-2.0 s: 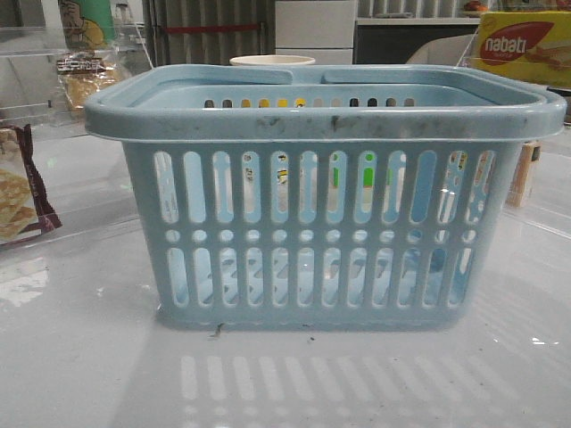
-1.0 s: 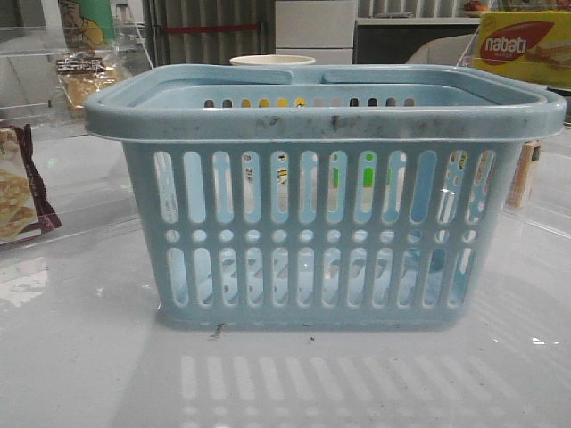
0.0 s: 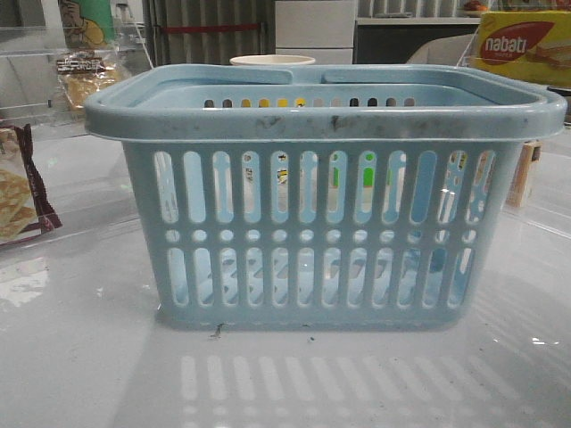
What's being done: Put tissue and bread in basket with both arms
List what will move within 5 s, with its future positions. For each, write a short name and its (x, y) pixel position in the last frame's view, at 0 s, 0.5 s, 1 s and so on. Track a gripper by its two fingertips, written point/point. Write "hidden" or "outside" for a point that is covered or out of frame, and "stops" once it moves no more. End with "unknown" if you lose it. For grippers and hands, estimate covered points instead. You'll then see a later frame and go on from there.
black tissue pack: hidden hidden hidden hidden hidden hidden hidden hidden hidden (315, 70) (351, 239)
right gripper: outside outside outside outside outside outside outside outside outside (292, 74)/(338, 65) (276, 89)/(349, 85)

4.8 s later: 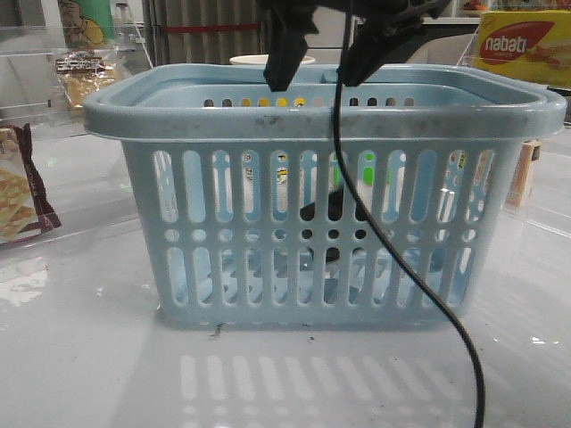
black tissue pack: (333, 223) (378, 262) (362, 267) stops
bread in clear wrapper: (89, 83) (89, 83) (89, 83) (89, 83) (89, 83) (89, 83) (89, 83) (86, 76) (83, 70) hidden (280, 64)
left gripper: outside outside outside outside outside outside (80, 77)/(111, 85) (79, 73)/(103, 68) (79, 70)/(96, 55) outside outside

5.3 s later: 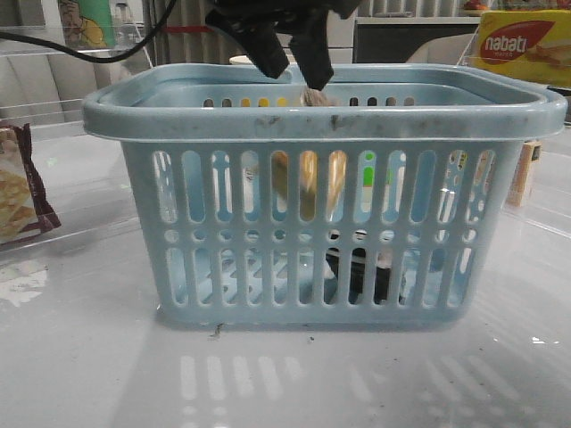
bread in clear wrapper: (306, 160) (294, 217) stops

